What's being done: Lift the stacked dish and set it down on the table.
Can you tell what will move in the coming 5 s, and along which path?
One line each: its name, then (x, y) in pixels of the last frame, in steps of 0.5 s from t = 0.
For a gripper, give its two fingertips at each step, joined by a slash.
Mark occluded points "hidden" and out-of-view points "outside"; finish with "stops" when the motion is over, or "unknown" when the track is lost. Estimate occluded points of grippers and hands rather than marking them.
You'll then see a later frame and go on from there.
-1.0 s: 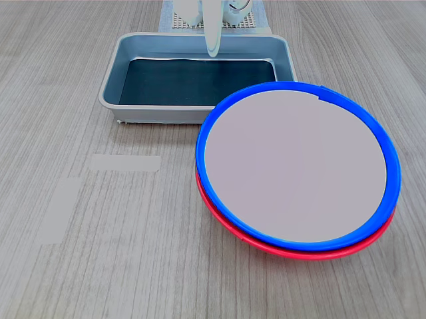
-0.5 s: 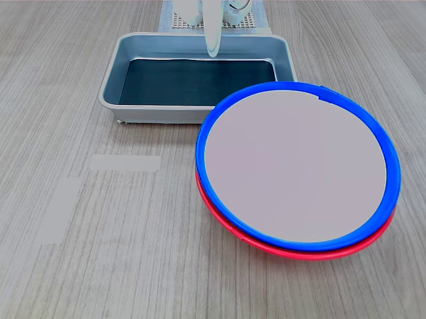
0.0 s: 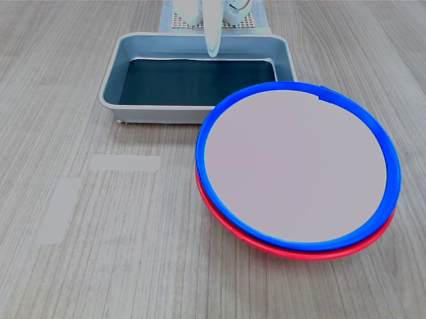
white bowl with blue rim: (298, 166) (298, 166) (298, 166) (298, 166) (299, 168) (302, 165) (305, 139) (192, 111) (102, 173) stops
white robot gripper: (212, 52)/(213, 56) (212, 52)/(213, 56) (220, 47)/(219, 51) (263, 37)/(249, 42) (282, 76)/(269, 75) (284, 92)/(280, 90) (278, 50)/(273, 51) (182, 1)/(184, 4) (95, 60)/(99, 60) (82, 90)/(87, 84) (59, 91)/(67, 80)

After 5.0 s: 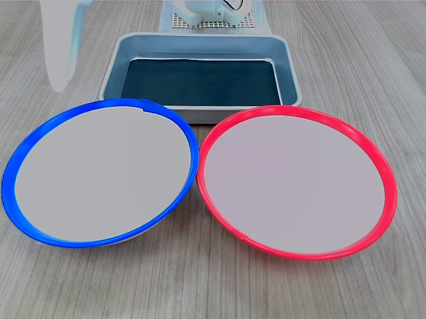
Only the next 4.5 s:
white bowl with blue rim: (100, 173) (89, 177) (82, 176) (71, 175) (75, 175) (88, 176) (94, 176) stops
white robot gripper: (59, 91)/(67, 80) (65, 113)/(71, 106) (62, 120)/(67, 115) (40, 116)/(45, 112) (42, 116)/(47, 112) (60, 119)/(64, 114) outside outside (209, 47)/(209, 51) (208, 52)/(209, 56)

